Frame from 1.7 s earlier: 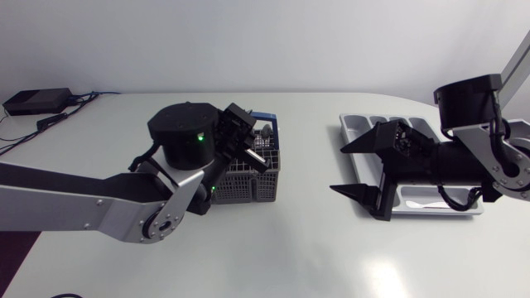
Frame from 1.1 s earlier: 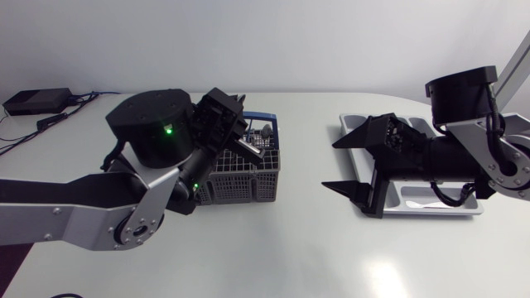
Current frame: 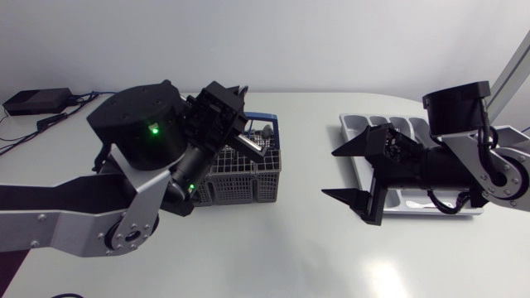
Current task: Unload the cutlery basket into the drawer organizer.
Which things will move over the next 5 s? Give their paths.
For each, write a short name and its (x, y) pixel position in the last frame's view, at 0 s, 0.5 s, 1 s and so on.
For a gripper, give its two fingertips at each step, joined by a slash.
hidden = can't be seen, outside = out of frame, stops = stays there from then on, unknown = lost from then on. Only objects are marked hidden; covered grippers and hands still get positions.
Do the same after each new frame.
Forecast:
large metal spoon: (239, 132) (239, 122) (241, 106) (257, 103) (263, 108) (266, 112) (269, 116) (270, 117) (270, 117) (282, 118) (322, 119)
robot's left gripper: (242, 95)/(244, 97) (239, 87)/(242, 89) (239, 67)/(241, 68) (250, 60)/(252, 61) (259, 77)/(261, 78) (262, 78)/(264, 79) (263, 79)/(265, 80) (264, 79)/(266, 80) (263, 79)/(266, 79) (255, 59)/(271, 64) (212, 31)/(244, 41)
robot's right gripper: (321, 194)/(332, 155) (319, 194)/(330, 155) (307, 185)/(321, 147) (284, 154)/(302, 127) (266, 126)/(281, 111) (259, 120)/(271, 110) (258, 122)/(265, 116) (257, 120)/(260, 118) (258, 121)/(259, 120) (258, 123)/(259, 122) (321, 122)/(321, 121)

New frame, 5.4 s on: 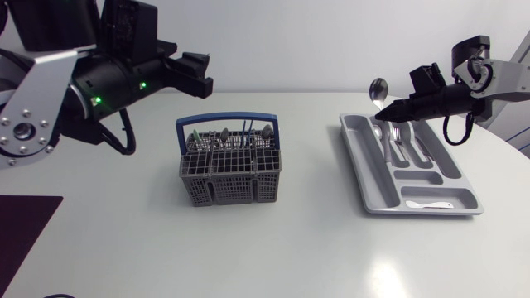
gray cutlery basket with blue handle: (231, 165) (231, 165) (231, 165) (231, 165) (231, 165) (231, 165) (231, 165) (235, 166) (243, 169) stops
large metal spoon: (383, 118) (387, 124) (387, 132) (386, 140) (385, 143) stops
small metal spoon: (264, 151) (264, 151) (264, 151) (264, 151) (264, 151) (264, 151) (264, 151) (267, 156) (275, 168) (271, 172) (267, 176)
blue chopstick: (248, 149) (248, 149) (248, 149) (248, 149) (248, 149) (248, 149) (248, 149) (251, 152) (259, 159) stops
robot's left gripper: (180, 54)/(213, 67) (165, 67)/(201, 84) (159, 73)/(197, 90) (158, 75)/(197, 92) (149, 80)/(187, 98) (157, 129)/(183, 146) (177, 160)/(179, 162) (194, 166)/(194, 166) (202, 150)/(202, 150) (201, 148)/(201, 148) (204, 142)/(204, 142)
robot's right gripper: (374, 119)/(375, 118) (382, 123)/(383, 123) (381, 134)/(382, 134) (380, 143)/(386, 144) (379, 123)/(399, 123) (318, 123)/(338, 116) (288, 118)/(292, 117) (269, 118)/(269, 118) (276, 147)/(277, 147) (304, 143)/(304, 143) (291, 162)/(291, 162)

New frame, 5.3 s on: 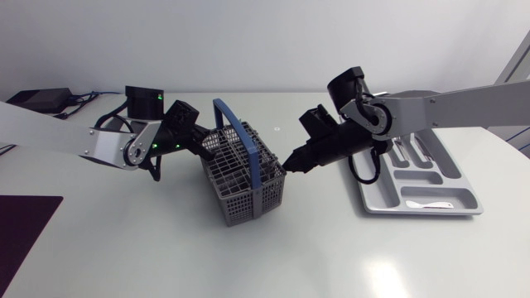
small metal spoon: (264, 179) (254, 190) (254, 190) (254, 190) (254, 190) (254, 190) (254, 190) hidden hidden hidden (289, 146)
robot's left gripper: (211, 138)/(211, 138) (217, 136)/(217, 136) (190, 141)/(190, 141) (199, 161)/(199, 161) (212, 147)/(212, 147) (221, 136)/(221, 136) (210, 131)/(210, 131) (205, 130)/(205, 130) (205, 130)/(205, 130) (232, 151)/(232, 151) (250, 151)/(253, 157)
robot's right gripper: (281, 170)/(281, 170) (279, 182)/(279, 181) (292, 173)/(295, 163) (282, 194)/(284, 169) (279, 198)/(280, 172) (279, 195)/(280, 169) (262, 187)/(261, 174) (257, 181)/(257, 179) (261, 170)/(261, 169) (283, 155)/(283, 155) (305, 130)/(305, 130)

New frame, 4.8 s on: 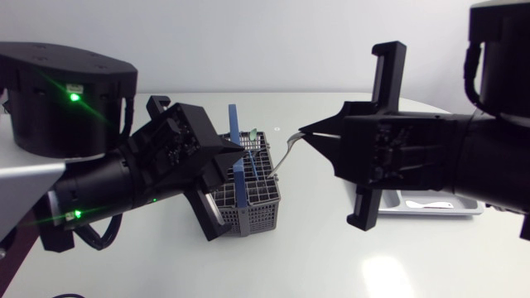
small metal spoon: (288, 151) (289, 138) (285, 132) (283, 128) (283, 128) (277, 115) (265, 87) (264, 75) (263, 63) (263, 54) (259, 52)
robot's left gripper: (244, 158)/(246, 162) (263, 158)/(266, 165) (267, 158)/(273, 170) (271, 157)/(276, 167) (271, 160)/(272, 161) (266, 152)/(266, 152) (257, 129)/(257, 129) (262, 105)/(262, 105) (268, 101)/(268, 101) stops
robot's right gripper: (300, 135)/(300, 134) (310, 115)/(310, 115) (305, 102)/(305, 102) (304, 104)/(304, 104) (304, 104)/(304, 104) (301, 98)/(306, 81) (294, 103)/(322, 67) (258, 64)/(287, 49) (248, 60)/(270, 52) (251, 60)/(260, 57) (248, 62)/(248, 62)

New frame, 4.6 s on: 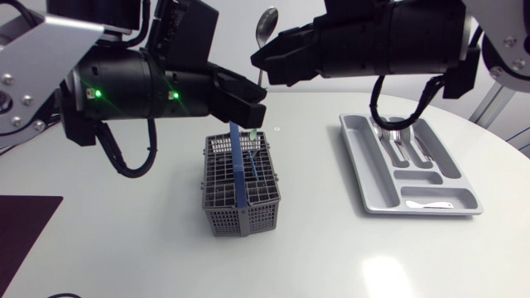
small metal spoon: (263, 54) (258, 52) (317, 69) (377, 130) (425, 183) (425, 197) (424, 201) stops
robot's left gripper: (266, 103)/(266, 103) (258, 97)/(266, 101) (191, 65)/(228, 79) (158, 104)/(194, 125) (150, 114)/(186, 135) (150, 125)/(185, 148) (135, 146)/(169, 169) (141, 152)/(173, 171) (163, 144)/(191, 160) (194, 135)/(218, 150) (208, 127)/(231, 143)
robot's right gripper: (249, 62)/(256, 59) (248, 63)/(249, 62) (308, 75)/(309, 75) (392, 150)/(392, 150) (424, 186)/(424, 186) (429, 200)/(428, 199) (427, 196)/(427, 169) (347, 184)/(356, 149) (296, 208)/(308, 176) (274, 200)/(289, 172) (267, 208)/(284, 179)

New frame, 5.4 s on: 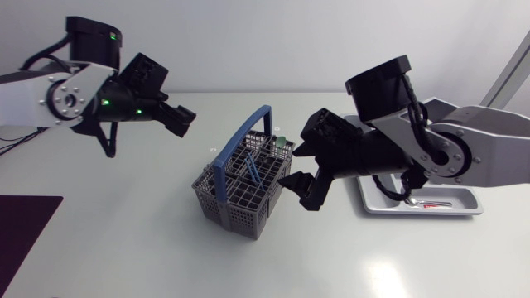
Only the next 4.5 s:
blue chopstick: (258, 175) (258, 175) (258, 175) (258, 175) (258, 166) (266, 138) (324, 144) (382, 151) (378, 167) (374, 180)
robot's left gripper: (169, 103)/(197, 123) (149, 110)/(182, 140) (148, 118)/(180, 152) (150, 119)/(182, 154) (152, 119)/(184, 155) (152, 119)/(184, 157) (154, 121)/(186, 160) (154, 119)/(186, 160) (156, 124)/(187, 165) (155, 125)/(187, 166)
robot's right gripper: (277, 185)/(294, 156) (257, 177)/(267, 156) (251, 169)/(256, 157) (247, 166)/(248, 164) (249, 157)/(249, 156) (248, 106)/(249, 106) (367, 84)/(368, 84) (380, 128)/(380, 128) (370, 150)/(370, 150) (363, 130)/(379, 128)

